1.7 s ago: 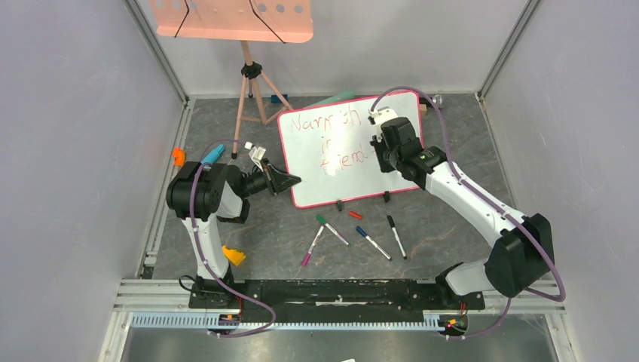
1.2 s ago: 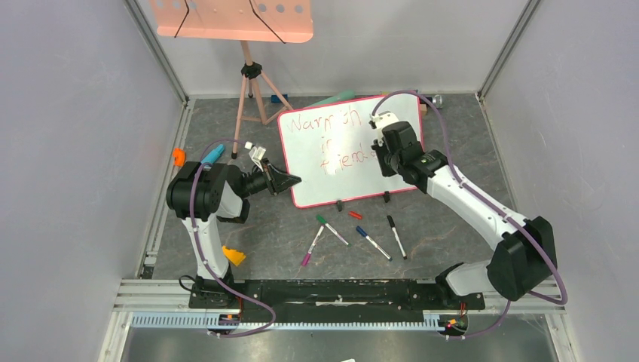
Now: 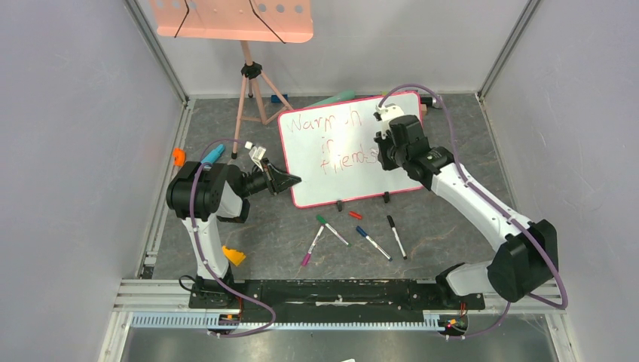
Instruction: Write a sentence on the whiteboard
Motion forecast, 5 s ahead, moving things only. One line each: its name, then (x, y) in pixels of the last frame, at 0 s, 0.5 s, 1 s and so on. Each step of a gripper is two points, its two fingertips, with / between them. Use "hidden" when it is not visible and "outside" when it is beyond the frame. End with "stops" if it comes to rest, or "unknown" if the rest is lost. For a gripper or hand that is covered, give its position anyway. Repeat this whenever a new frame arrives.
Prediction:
robot's right gripper: (382, 156)/(382, 156) (386, 149)/(386, 149) (386, 150)/(386, 149) (388, 167)/(389, 167) (388, 158)/(388, 158) (390, 155)/(390, 155) (392, 161)/(393, 161) (394, 159)/(395, 159) (393, 147)/(393, 147) stops

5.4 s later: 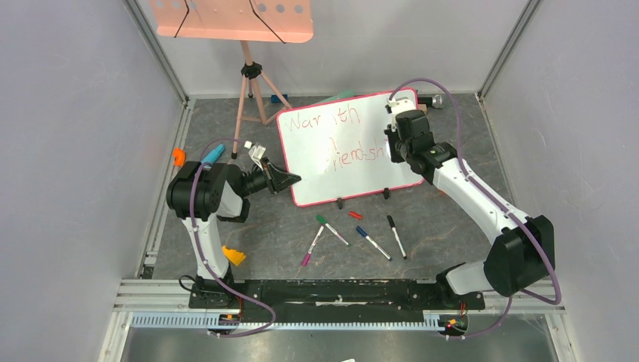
red marker: (391, 139) (393, 141) (392, 143) (392, 144) (393, 146) (395, 145) (399, 141) (398, 138) (401, 152) (405, 141) (400, 139)
robot's right gripper: (395, 148)/(395, 148) (394, 148)/(395, 148) (395, 153)/(396, 153) (395, 154)/(395, 153) (397, 168)/(397, 168) (399, 152)/(400, 152) (404, 152)/(404, 151) (402, 147)/(402, 147) (406, 166)/(406, 166) (407, 147)/(408, 147) (402, 149)/(403, 149)

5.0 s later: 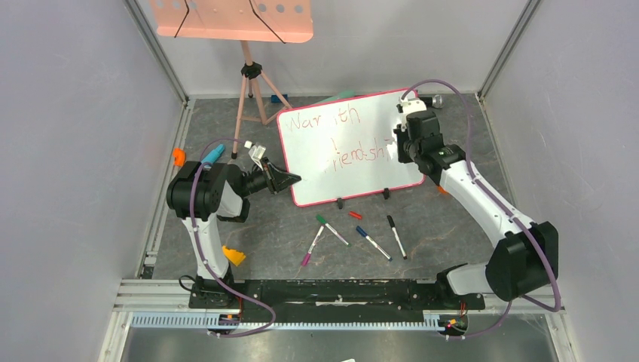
red marker: (399, 139) (401, 138) (402, 140) (401, 143) (401, 143) (400, 141) (397, 134) (397, 132) (413, 144) (429, 152) (438, 160)
robot's left gripper: (298, 175)/(299, 176) (298, 175)/(299, 176) (298, 175)/(299, 176) (298, 175)/(299, 176) (296, 172)/(299, 175) (286, 168)/(290, 171) (268, 167)/(277, 168) (262, 182)/(273, 174) (266, 192)/(270, 176) (277, 192)/(287, 172) (309, 222)/(325, 204)
robot's right gripper: (402, 149)/(403, 149) (406, 147)/(406, 146) (409, 149)/(409, 149) (405, 155)/(405, 155) (400, 146)/(400, 146) (396, 143)/(397, 143) (392, 131)/(392, 131) (392, 131)/(393, 131) (411, 145)/(412, 145) (427, 153)/(427, 153) (435, 159)/(436, 159)

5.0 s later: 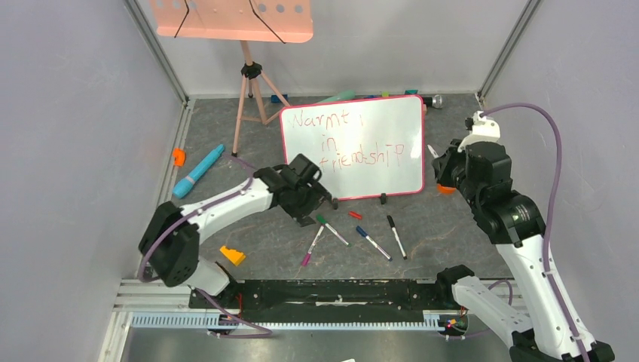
red marker: (439, 161) (444, 165) (446, 166) (447, 165) (434, 170) (412, 178) (397, 184) (388, 189) (382, 193) stops
red marker cap: (356, 215) (356, 215) (356, 215) (356, 217) (354, 210) (352, 197) (353, 189) (356, 186) (359, 185) stops
robot's left gripper: (314, 221)/(330, 203) (342, 219)/(353, 205) (345, 217)/(353, 207) (348, 221)/(354, 213) (345, 210)/(345, 210) (349, 200)/(349, 200) (353, 186)/(353, 186) (356, 184)/(356, 184) (358, 183)/(358, 183) stops
robot's right gripper: (437, 160)/(437, 160) (442, 165)/(443, 165) (442, 164)/(443, 165) (443, 164)/(444, 164) (442, 167)/(443, 167) (412, 176)/(412, 176) (392, 194)/(392, 194) (387, 194)/(387, 194) stops

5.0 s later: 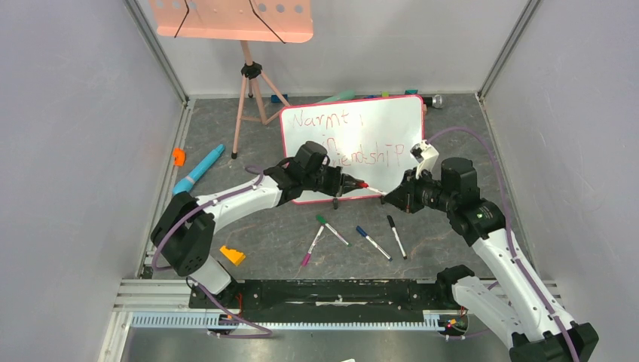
red marker: (382, 193) (385, 188) (388, 185) (389, 212) (384, 230) (381, 228) (381, 229) (368, 237) stops
red marker cap: (362, 184) (367, 181) (368, 180) (370, 209) (365, 226) (370, 222) (371, 218) (360, 221) stops
blue-capped marker: (373, 243) (373, 243) (373, 243) (373, 243) (373, 243) hidden hidden hidden (395, 200) stops
black-capped marker: (396, 237) (396, 237) (396, 237) (396, 237) (396, 237) (411, 238) stops
robot's left gripper: (362, 184)/(362, 184) (367, 181)/(367, 181) (370, 181)/(370, 181) (373, 212)/(373, 212) (369, 233)/(369, 233) (367, 243)/(372, 233) (339, 236)/(346, 223) (302, 232)/(318, 219) (267, 219)/(294, 213) (237, 198)/(266, 197) (226, 184)/(253, 180)
robot's right gripper: (385, 197)/(385, 197) (388, 191)/(388, 191) (380, 187)/(381, 187) (384, 214)/(385, 214) (380, 234)/(381, 234) (380, 237)/(380, 237) (381, 232)/(383, 232) (370, 227)/(389, 220) (404, 207)/(427, 206) (432, 198)/(456, 202) (435, 189)/(461, 194)

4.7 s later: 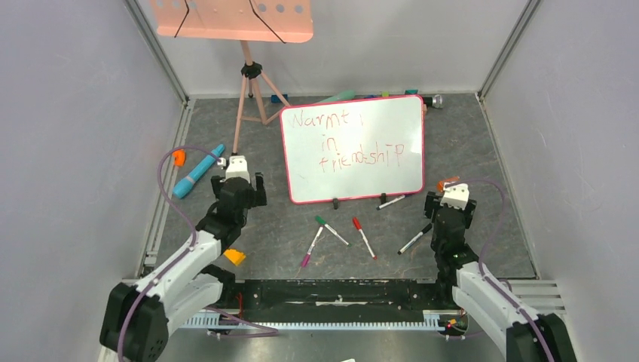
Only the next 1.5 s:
robot's left gripper: (230, 190)/(258, 187) (230, 180)/(256, 178) (225, 174)/(251, 172) (225, 172)/(251, 170)
robot's right gripper: (435, 199)/(459, 203) (431, 183)/(458, 185) (426, 177)/(455, 177) (426, 176)/(454, 176)

